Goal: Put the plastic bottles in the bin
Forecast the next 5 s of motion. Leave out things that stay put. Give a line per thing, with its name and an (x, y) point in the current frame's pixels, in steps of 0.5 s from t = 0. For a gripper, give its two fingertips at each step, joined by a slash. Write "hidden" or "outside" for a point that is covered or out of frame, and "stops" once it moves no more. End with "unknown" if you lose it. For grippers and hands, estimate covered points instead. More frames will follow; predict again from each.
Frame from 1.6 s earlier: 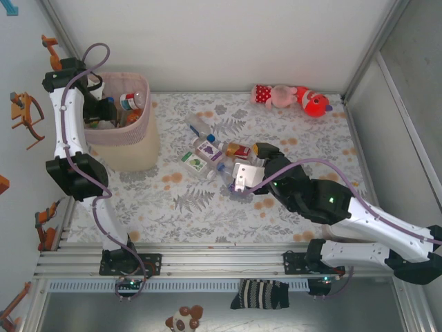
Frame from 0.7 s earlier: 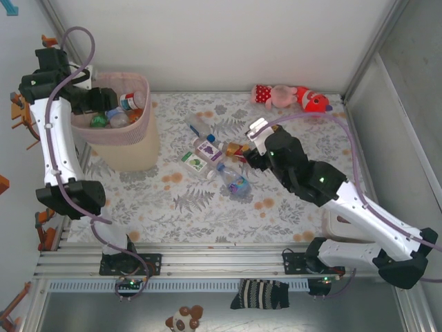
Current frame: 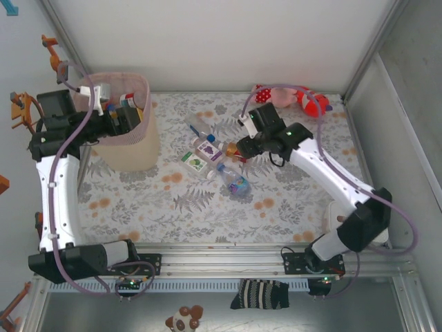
amber tea bottle with red label: (236, 150) (236, 150) (236, 150) (235, 150) (238, 142) (241, 135) (244, 125) (247, 121) (247, 122) (242, 122) (179, 106)
robot's left gripper: (129, 116)/(142, 115) (139, 127)/(151, 128) (140, 128)/(152, 130) (142, 132)/(154, 133) (145, 130)/(156, 132) (168, 120)/(177, 126) (202, 112)/(209, 126) (239, 115)/(241, 135) (250, 122)/(250, 136) (247, 124)/(248, 136) (187, 93)/(197, 101)
robot's right gripper: (242, 147)/(258, 138) (237, 151)/(251, 141) (234, 159)/(249, 147) (238, 167)/(248, 158) (241, 166)/(250, 160) (242, 155)/(252, 148) (237, 144)/(245, 136) (236, 146)/(241, 135) (237, 148)/(240, 136) (237, 148)/(243, 133) (242, 149)/(252, 135)

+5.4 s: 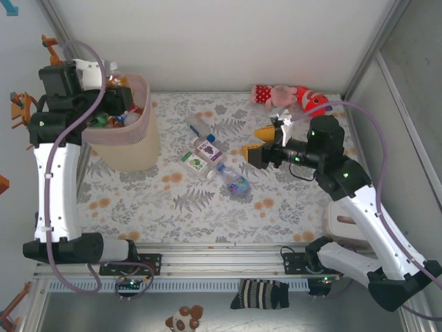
amber tea bottle with red label: (117, 90) (90, 98) (92, 113) (97, 118) (98, 120) (98, 120) (98, 120) (98, 120) hidden hidden hidden
robot's left gripper: (116, 91)/(130, 92) (88, 101)/(102, 101) (92, 120)/(106, 120) (100, 130)/(114, 128) (99, 127)/(117, 125) (92, 114)/(113, 112) (115, 107)/(131, 103) (147, 104)/(157, 103) (156, 107)/(165, 107) (159, 109)/(167, 108) (166, 112)/(175, 112)
robot's right gripper: (243, 148)/(254, 135) (242, 149)/(254, 136) (241, 149)/(252, 136) (240, 149)/(252, 136) (242, 149)/(255, 136) (246, 148)/(259, 137) (236, 157)/(250, 150) (230, 179)/(247, 169) (232, 192)/(248, 179) (232, 195)/(245, 184) (232, 189)/(243, 179)

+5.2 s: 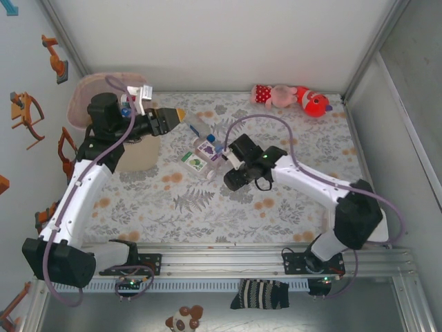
clear water bottle with colourful blue label: (232, 165) (234, 155) (236, 145) (236, 141) (235, 141) (215, 129) (180, 119) (145, 116) (116, 115) (116, 118) (116, 120)
robot's left gripper: (175, 113)/(184, 115) (202, 110)/(207, 122) (225, 113)/(227, 130) (234, 114)/(236, 127) (235, 115)/(236, 122) (219, 107)/(223, 113) (129, 73)/(137, 73) (78, 78)/(84, 73) (94, 103)/(99, 98) (95, 107)/(103, 100) (81, 99)/(94, 90)
robot's right gripper: (230, 182)/(242, 172) (228, 164)/(239, 154) (228, 162)/(236, 151) (227, 165)/(234, 153) (226, 165)/(233, 153) (230, 162)/(245, 146) (238, 159)/(254, 143) stops

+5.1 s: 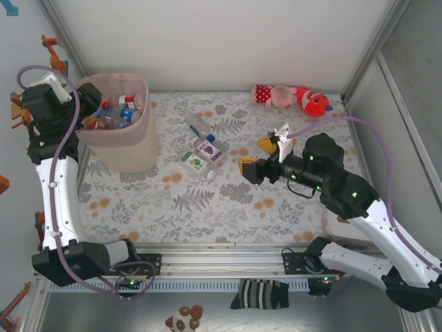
robot's left gripper: (83, 95)/(95, 88) (104, 108)/(113, 104) (106, 110)/(115, 107) (129, 95)/(138, 94) (186, 108)/(197, 110) (185, 133)/(198, 129) (185, 155)/(198, 147) (186, 163)/(199, 151) (185, 168)/(198, 155) (187, 167)/(199, 155) (188, 164)/(199, 154)
robot's right gripper: (240, 160)/(257, 145) (240, 160)/(257, 145) (240, 159)/(258, 144) (241, 159)/(258, 144) (243, 159)/(261, 144) (243, 159)/(261, 144) (245, 159)/(262, 144) (246, 159)/(264, 145) (247, 161)/(265, 146) stops

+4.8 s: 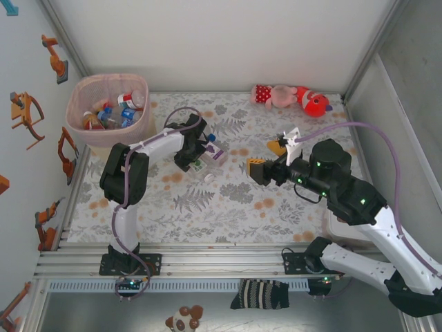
clear bottle with green label: (196, 167) (192, 151) (163, 117) (119, 95) (107, 88) (111, 87) (111, 91) (112, 95) (109, 97) stops
robot's left gripper: (188, 166)/(199, 155) (185, 149)/(196, 139) (157, 108)/(167, 94) (93, 96)/(94, 77) (95, 94)/(89, 77) (100, 97)/(91, 75) (90, 76)/(81, 54) (132, 72)/(130, 51) (125, 97)/(125, 77) (116, 87)/(118, 66) (109, 94)/(118, 75)

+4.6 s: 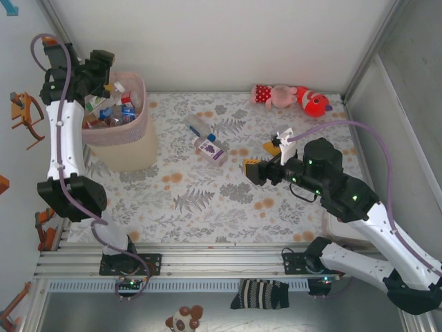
clear bottle with purple grape label: (211, 151) (211, 151) (211, 151) (211, 151) (211, 151) (211, 151) (213, 151) (212, 140) (214, 122) (217, 111) (218, 110)
robot's left gripper: (111, 82)/(115, 61) (110, 104)/(120, 85) (103, 99)/(114, 81) (102, 106)/(114, 91) (104, 124)/(116, 110) (114, 129)/(126, 116) (118, 128)/(129, 116) (135, 117)/(146, 113) (167, 98)/(175, 111) (203, 102)/(202, 129) (219, 106)/(216, 133)
robot's right gripper: (245, 161)/(263, 148) (244, 161)/(262, 147) (241, 159)/(260, 146) (223, 154)/(242, 142) (212, 153)/(227, 142) (208, 159)/(221, 148) (212, 163)/(222, 154) (213, 157)/(224, 149) (212, 139)/(221, 130) (219, 133)/(222, 120) (219, 134)/(221, 121)

